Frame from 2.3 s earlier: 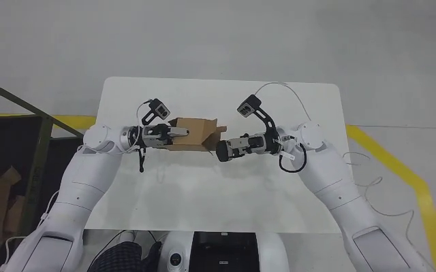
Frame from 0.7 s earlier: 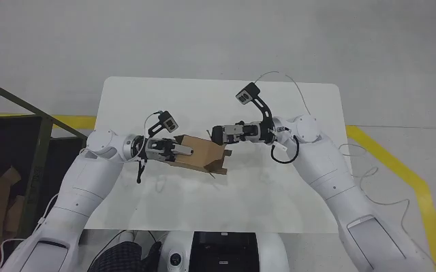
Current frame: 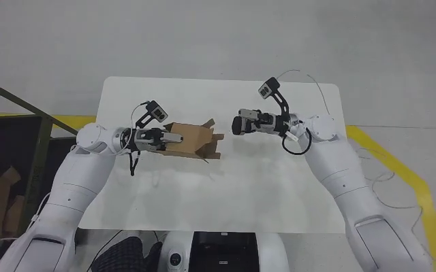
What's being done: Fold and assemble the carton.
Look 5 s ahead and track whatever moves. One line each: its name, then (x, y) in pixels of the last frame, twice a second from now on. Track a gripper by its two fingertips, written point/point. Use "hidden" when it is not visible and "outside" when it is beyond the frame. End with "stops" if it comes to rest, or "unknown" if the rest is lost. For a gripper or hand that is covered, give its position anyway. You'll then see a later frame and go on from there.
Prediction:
brown cardboard carton: (189, 141) (198, 138) (202, 138) stops
robot's left gripper: (184, 140)/(184, 139) (190, 136)/(190, 136) (199, 135)/(199, 135) stops
robot's right gripper: (241, 112)/(230, 125) (246, 134)/(239, 144) (237, 147)/(233, 157) (228, 148)/(224, 156) (215, 148)/(218, 153) (209, 149)/(216, 153) (230, 139)/(230, 145) (239, 153)/(227, 154) (242, 175)/(219, 175) (240, 183)/(211, 178) (242, 163)/(214, 162)

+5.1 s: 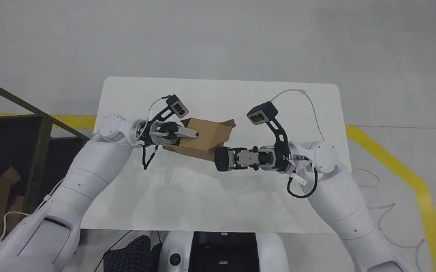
robot's right gripper: (241, 160)/(213, 160) (233, 154)/(207, 153) (260, 139)/(227, 139) (266, 112)/(235, 118) (264, 137)/(228, 137) (244, 143)/(213, 144) (257, 117)/(247, 116) (230, 121)/(238, 112) (222, 131)/(237, 122) (220, 142)/(235, 132) (218, 144)/(234, 134)

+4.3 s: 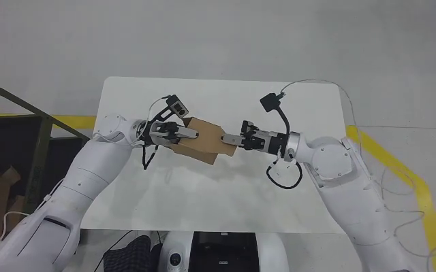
brown cardboard carton: (201, 141) (200, 141) (200, 140) (199, 140) (199, 140) (201, 143) (204, 149) (207, 152) (209, 151) (211, 151) (213, 149)
robot's left gripper: (199, 136)/(199, 136) (199, 136)/(199, 136) (199, 136)/(199, 136) (199, 136)/(199, 136) (199, 136)/(199, 136) (199, 136)/(199, 136) (202, 137)/(202, 137) (215, 156)/(215, 156) (207, 160)/(207, 160) (211, 159)/(211, 159) (221, 147)/(232, 173)
robot's right gripper: (222, 139)/(238, 129) (218, 141)/(233, 131) (216, 147)/(232, 136) (212, 145)/(228, 135) (210, 141)/(226, 134) (229, 137)/(244, 131) (254, 140)/(260, 125) (261, 146)/(267, 127) (264, 147)/(269, 130) (265, 147)/(269, 133) (267, 149)/(269, 134)

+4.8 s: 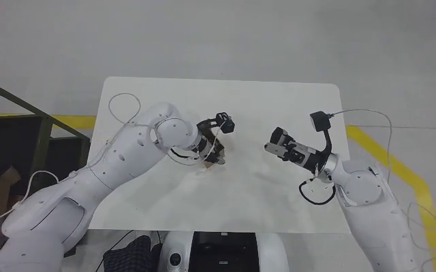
brown cardboard carton: (213, 150) (214, 148) (215, 146) (215, 146) (215, 146) (215, 146) (215, 146) (212, 148) (209, 152) (206, 155) (204, 157)
robot's left gripper: (216, 152)/(224, 165) (227, 139)/(235, 175) (224, 114)/(222, 162) (183, 96)/(190, 142) (154, 95)/(161, 136) (151, 97)/(157, 139) stops
robot's right gripper: (266, 148)/(269, 134) (272, 146)/(272, 132) (273, 145)/(271, 132) (250, 145)/(254, 131) (234, 140)/(245, 126) (230, 140)/(242, 126) (225, 149)/(236, 135) (215, 161)/(224, 146) (210, 195)/(215, 175) (224, 170)/(239, 147) (208, 159)/(220, 129)

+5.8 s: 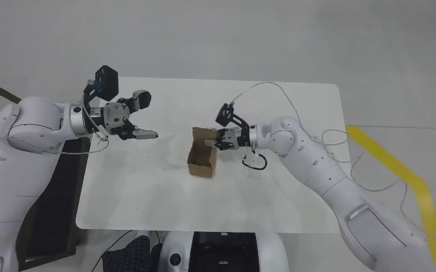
brown cardboard carton: (202, 155) (208, 147) (220, 143) (224, 140) (233, 130) (240, 123) (238, 123) (231, 126) (226, 128) (221, 130) (219, 131)
robot's left gripper: (151, 97)/(157, 139) (151, 97)/(157, 139) (151, 97)/(157, 139) (151, 97)/(157, 139) (169, 105)/(175, 151) (188, 111)/(193, 158) (192, 114)/(197, 160) (198, 116)/(207, 160) (197, 113)/(207, 156) (199, 113)/(208, 156) (202, 117)/(209, 154)
robot's right gripper: (203, 143)/(205, 139) (219, 127)/(219, 127) (236, 130)/(236, 129) (236, 129)/(236, 129) (252, 115)/(252, 115) (256, 122)/(256, 123) (257, 122)/(256, 122) (246, 126)/(246, 126) (241, 127)/(241, 127) (238, 130)/(238, 130) (234, 131)/(234, 131)

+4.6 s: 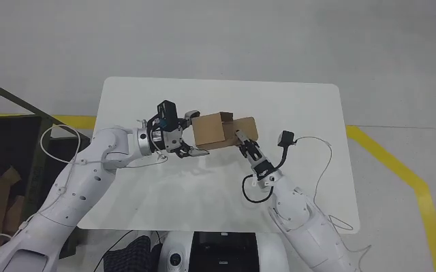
brown cardboard carton: (220, 131) (219, 132) (219, 133) (213, 130) (212, 131) (217, 137) (218, 143) stops
robot's left gripper: (199, 114)/(208, 157) (202, 117)/(209, 153) (202, 120)/(209, 150) (196, 118)/(203, 147) (195, 119)/(202, 147) (202, 124)/(207, 155) (203, 129)/(208, 160) (206, 133)/(210, 166) (206, 133)/(210, 166) (207, 132)/(210, 165) (204, 131)/(208, 163)
robot's right gripper: (237, 130)/(237, 130) (234, 131)/(234, 131) (234, 129)/(234, 133) (262, 119)/(256, 131) (248, 133)/(246, 135) (228, 143)/(228, 143) (224, 142)/(224, 142) (243, 119)/(243, 119) (232, 129)/(232, 129) (221, 138)/(221, 138) (243, 127)/(243, 127)

